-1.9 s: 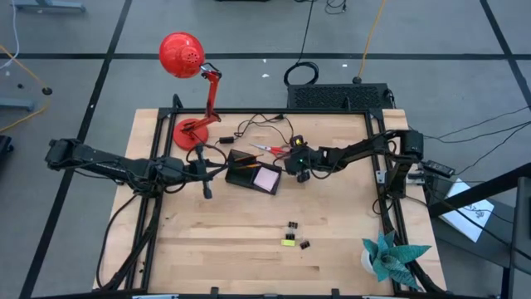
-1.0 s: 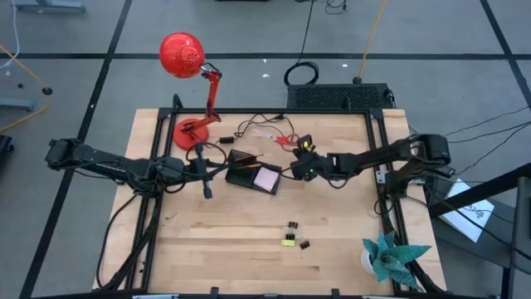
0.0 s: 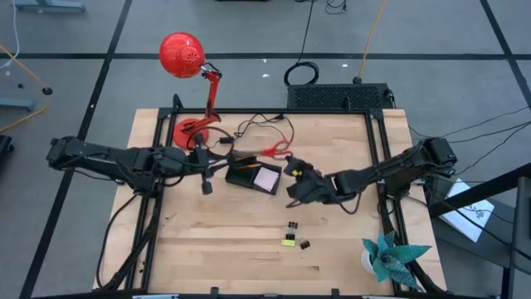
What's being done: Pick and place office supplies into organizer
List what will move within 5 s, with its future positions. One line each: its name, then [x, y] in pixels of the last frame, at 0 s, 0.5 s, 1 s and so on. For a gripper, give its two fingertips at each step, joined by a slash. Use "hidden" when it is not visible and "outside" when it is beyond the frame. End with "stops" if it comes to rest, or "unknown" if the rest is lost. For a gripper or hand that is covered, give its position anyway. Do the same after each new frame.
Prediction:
red-handled scissors: [268, 152] [263, 170] [259, 186] [259, 189] [259, 190] [260, 190] [260, 191] [260, 191] [259, 185] [259, 180] [261, 176]
robot's left gripper: [230, 157]/[231, 162] [245, 169]/[244, 188] [252, 165]/[253, 183] [254, 169]/[255, 185] [258, 173]/[258, 187] [256, 173]/[257, 188] [256, 175]/[256, 189] [254, 173]/[255, 187] [255, 177]/[256, 192] [258, 177]/[258, 188] [257, 180]/[257, 181]
robot's right gripper: [288, 157]/[287, 157] [283, 181]/[283, 181] [281, 184]/[280, 184] [279, 186]/[278, 186] [278, 184]/[278, 184] [278, 183]/[277, 183] [277, 184]/[277, 184] [277, 183]/[277, 183] [276, 178]/[276, 178] stops

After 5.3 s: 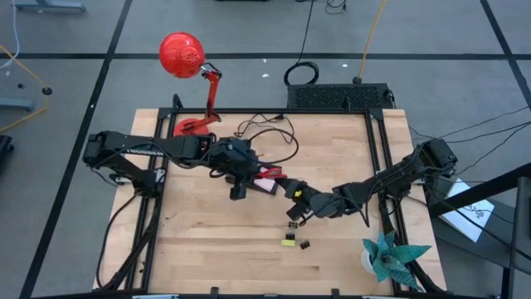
red-handled scissors: [264, 174] [262, 176] [265, 180] [249, 171] [233, 157] [233, 153] [239, 154] [243, 155] [234, 152] [222, 150] [228, 159]
robot's left gripper: [262, 178]/[261, 179] [259, 176]/[259, 177] [261, 186]/[260, 187] [252, 169]/[251, 171] [239, 159]/[238, 161] [245, 155]/[245, 156] [251, 155]/[251, 156] [251, 156]/[251, 157] [245, 155]/[245, 156] [230, 157]/[230, 159] [235, 162]/[235, 163]
robot's right gripper: [277, 177]/[276, 176] [291, 179]/[290, 177] [312, 176]/[312, 173] [313, 175]/[313, 173] [312, 168]/[312, 167] [309, 163]/[309, 162] [308, 161]/[308, 160] [308, 161]/[308, 160] [310, 160]/[310, 160] [316, 156]/[316, 156] [316, 154]/[316, 154]

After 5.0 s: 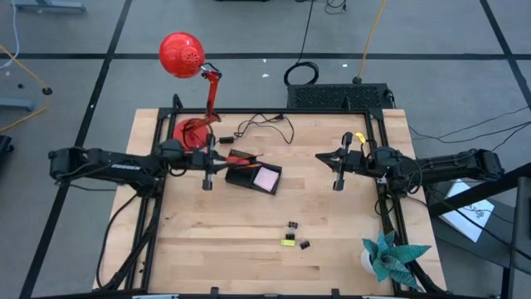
red-handled scissors: [228, 159] [229, 156] [236, 154] [243, 157] [245, 163] [246, 160] [248, 165] [249, 166] [247, 167] [246, 168] [242, 168]
robot's left gripper: [235, 162]/[235, 163] [239, 160]/[239, 161] [245, 158]/[245, 159] [250, 158]/[250, 159] [251, 169]/[251, 170] [251, 160]/[251, 161] [252, 167]/[252, 168] [252, 166]/[251, 170] [251, 166]/[251, 170] [251, 164]/[251, 167] [249, 165]/[249, 166]

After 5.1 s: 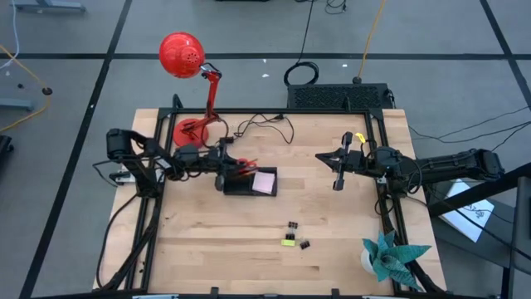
robot's left gripper: [246, 165]/[246, 166] [242, 166]/[242, 167] [243, 163]/[242, 174] [227, 156]/[225, 170] [208, 163]/[208, 165] [189, 146]/[189, 146] [178, 158]/[178, 158] [160, 174]/[160, 174] [175, 197]/[175, 197] [205, 203]/[205, 203] [214, 209]/[214, 210]
robot's right gripper: [316, 154]/[316, 154] [316, 154]/[316, 154] [316, 154]/[316, 154] [316, 154]/[316, 154] [316, 162]/[316, 162] [316, 162]/[316, 162] [316, 163]/[316, 162] [317, 161]/[317, 160] [311, 163]/[311, 162] stops

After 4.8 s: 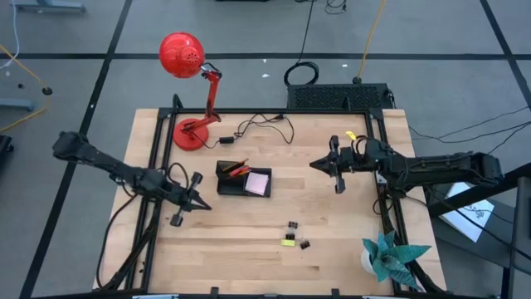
black binder clip: [293, 226] [293, 226] [293, 226] [293, 226] [293, 226] [293, 226] [292, 225] [292, 225] [290, 223] [278, 216] [264, 207]
robot's left gripper: [211, 210]/[211, 210] [217, 203]/[217, 204] [217, 203]/[217, 205] [218, 199]/[218, 201] [218, 198]/[218, 200] [219, 197]/[218, 199] [219, 197]/[218, 200] [219, 197]/[218, 200] [219, 197]/[218, 200] [219, 197]/[218, 200] [220, 191]/[220, 193]
robot's right gripper: [310, 164]/[310, 163] [311, 169]/[311, 169] [308, 190]/[307, 184] [296, 209]/[295, 201] [297, 228]/[295, 220] [294, 232]/[292, 224] [292, 228]/[290, 221] [292, 229]/[291, 224] [291, 225]/[290, 224] [279, 212]/[279, 212] [265, 201]/[265, 201]

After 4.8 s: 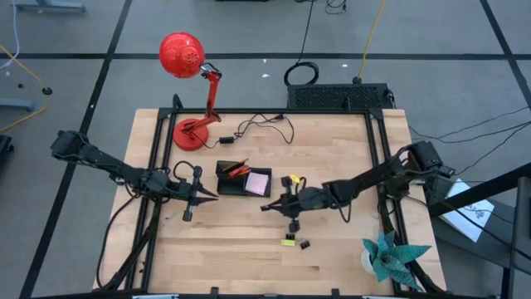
red-handled scissors: [236, 172] [236, 172] [236, 172] [240, 173] [244, 174] [247, 174] stops
black desk organizer: [243, 179] [243, 179] [243, 179] [247, 180] [251, 181] [253, 182] stops
black binder clip: [265, 209] [262, 203] [265, 203] [264, 203] [264, 203] [263, 201] [256, 199] [246, 199] [246, 196] [246, 192] hidden
robot's left gripper: [219, 197]/[218, 200] [219, 180]/[219, 182] [209, 169]/[210, 171] [212, 172]/[213, 173] [224, 179]/[224, 181] [227, 183]/[228, 185] [223, 189]/[223, 192] stops
robot's right gripper: [267, 207]/[267, 207] [264, 200]/[264, 200] [266, 201]/[266, 201] [265, 200]/[265, 200] [266, 200]/[266, 200] [265, 198]/[265, 198] [260, 195]/[260, 195] [244, 195]/[244, 195] [244, 188]/[244, 188] stops

